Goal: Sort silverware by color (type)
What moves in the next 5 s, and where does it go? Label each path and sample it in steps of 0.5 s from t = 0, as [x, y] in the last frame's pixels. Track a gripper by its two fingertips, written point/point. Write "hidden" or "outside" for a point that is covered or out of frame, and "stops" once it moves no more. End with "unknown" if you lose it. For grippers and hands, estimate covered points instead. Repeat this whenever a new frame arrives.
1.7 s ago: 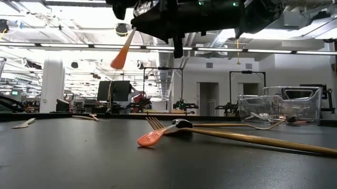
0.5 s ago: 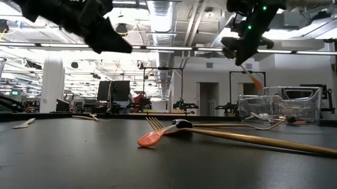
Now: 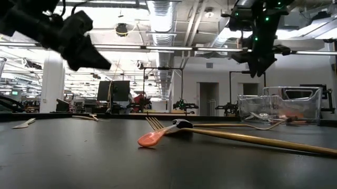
gold knife: [94, 118] [94, 118] [94, 118] [94, 118] [95, 118] [95, 118] [95, 118] [96, 116] [114, 97] [138, 67] [147, 60]
robot's left gripper: [110, 68]/[111, 65] [106, 91]/[110, 90] [99, 106]/[104, 106] [93, 116]/[99, 116] [94, 112]/[100, 112] [90, 111]/[96, 111] [90, 116]/[96, 117] [101, 117]/[102, 117] [131, 91]/[131, 91] [165, 46]/[165, 46] [167, 50]/[167, 49]
robot's right gripper: [252, 77]/[258, 76] [202, 51]/[210, 55] [195, 75]/[203, 77] [188, 68]/[196, 71] [189, 69]/[197, 72] [190, 72]/[198, 75] [190, 71]/[198, 74] [190, 70]/[198, 73] [198, 78]/[207, 80] [182, 55]/[188, 64] [178, 35]/[181, 47]

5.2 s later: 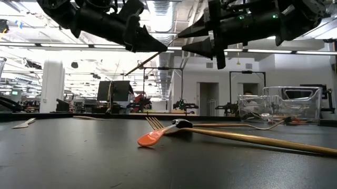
gold knife: [151, 58] [156, 55] [188, 52] [264, 25] hidden hidden hidden hidden hidden hidden hidden
robot's left gripper: [167, 49]/[167, 49] [164, 47]/[164, 47] [158, 60]/[159, 61] [155, 66]/[155, 67] [153, 69]/[153, 70] [153, 70]/[153, 71] [155, 65]/[156, 66] [149, 75]/[149, 76] [146, 79]/[146, 79] [143, 81]/[143, 82] [137, 83]/[137, 84]
robot's right gripper: [178, 35]/[182, 48] [175, 34]/[178, 43] [180, 37]/[180, 37] [248, 6]/[248, 6] outside outside [289, 9]/[287, 25] [242, 91]/[243, 93] [238, 125]/[238, 123] [244, 137]/[244, 137] [254, 86]/[254, 86]

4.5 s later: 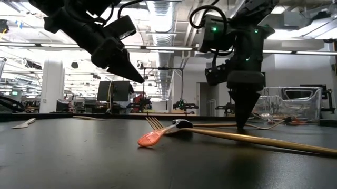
orange-handled spoon: [164, 132] [164, 132] [164, 132] [164, 132] [164, 132] [164, 132] [164, 132] [164, 132] [164, 132] [155, 131] [150, 129]
robot's left gripper: [143, 81]/[143, 82] [137, 83]/[137, 84] [137, 79]/[137, 80] [128, 67]/[129, 67] [138, 51]/[140, 49] [134, 49]/[135, 47] [134, 49]/[135, 47] [134, 53]/[136, 52] [115, 78]/[116, 77] stops
robot's right gripper: [244, 137]/[244, 137] [254, 86]/[254, 86] outside outside outside outside outside [276, 50]/[278, 54] [207, 106]/[210, 106] [185, 136]/[187, 128] [169, 123]/[169, 113]

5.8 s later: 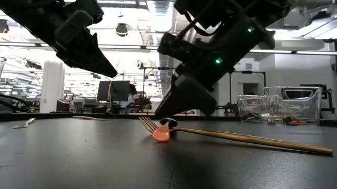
orange-handled spoon: [164, 130] [163, 130] [163, 130] [164, 130] [169, 123] [182, 91] [185, 81] [188, 71] [197, 65] [216, 64] [236, 63]
gold fork: [235, 137] [235, 137] [235, 137] [233, 137] [234, 135] [245, 127] [250, 126] [255, 124] [258, 123] stops
robot's left gripper: [115, 75]/[116, 75] [114, 76]/[116, 76] [114, 76]/[116, 76] [113, 76]/[115, 76] [112, 77]/[113, 77] [115, 75]/[117, 75] [135, 57]/[138, 55] [149, 59]/[149, 56] [153, 43]/[152, 43] [157, 38]/[157, 38] [159, 57]/[160, 55]
robot's right gripper: [157, 118]/[158, 114] [167, 108]/[171, 108] [167, 117]/[174, 121] [161, 121]/[172, 125] [153, 131]/[164, 135] [155, 75]/[156, 76] [156, 49]/[156, 49] [167, 63]/[167, 63] [170, 60]/[170, 61] [172, 63]/[171, 64] [208, 68]/[208, 68]

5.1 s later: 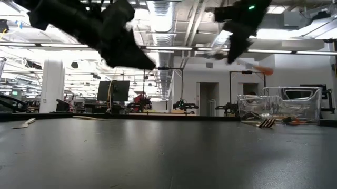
orange-handled spoon: [241, 62] [264, 91] [276, 113] [275, 118] stops
gold fork: [258, 123] [258, 123] [258, 123] [258, 123] [256, 121] [222, 92] [188, 63] [173, 44] [169, 36] [161, 36] [150, 38]
robot's left gripper: [153, 67]/[156, 64] [146, 74]/[148, 71] [141, 75]/[143, 73] [141, 74]/[144, 72] [139, 77]/[142, 76] [138, 78]/[141, 77] [149, 63]/[152, 61] [161, 39]/[166, 33] [162, 42]/[167, 34] [169, 32]/[172, 25] [151, 51]/[152, 51]
robot's right gripper: [224, 65]/[225, 65] [259, 65]/[260, 64] [251, 69]/[257, 67] [252, 96]/[257, 93] [256, 124]/[262, 120] [257, 131]/[258, 130] [203, 85]/[203, 86] [171, 48]/[172, 48] [169, 41]/[169, 41] [169, 41]/[169, 41] [172, 45]/[174, 48]

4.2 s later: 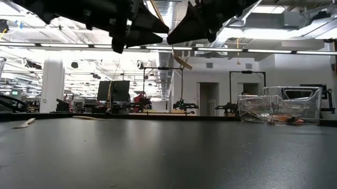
gold fork: [168, 34] [157, 37] [146, 39] [151, 35] [166, 28] [185, 24] [232, 28] [303, 16] hidden hidden hidden
robot's left gripper: [163, 40]/[168, 31] [171, 29]/[172, 27] [139, 46]/[139, 46] [170, 25]/[171, 25] [176, 11]/[176, 10] [177, 3]/[177, 2] [170, 35]/[173, 30] [161, 56]/[166, 53] [161, 59]/[167, 56] [161, 60]/[167, 57] [138, 50]/[143, 50]
robot's right gripper: [168, 40]/[169, 40] [169, 41]/[169, 41] [176, 52]/[179, 55] [185, 25]/[187, 32] [177, 20]/[179, 27] [169, 22]/[171, 29] [221, 32]/[221, 33] outside outside outside [294, 39]/[301, 47]

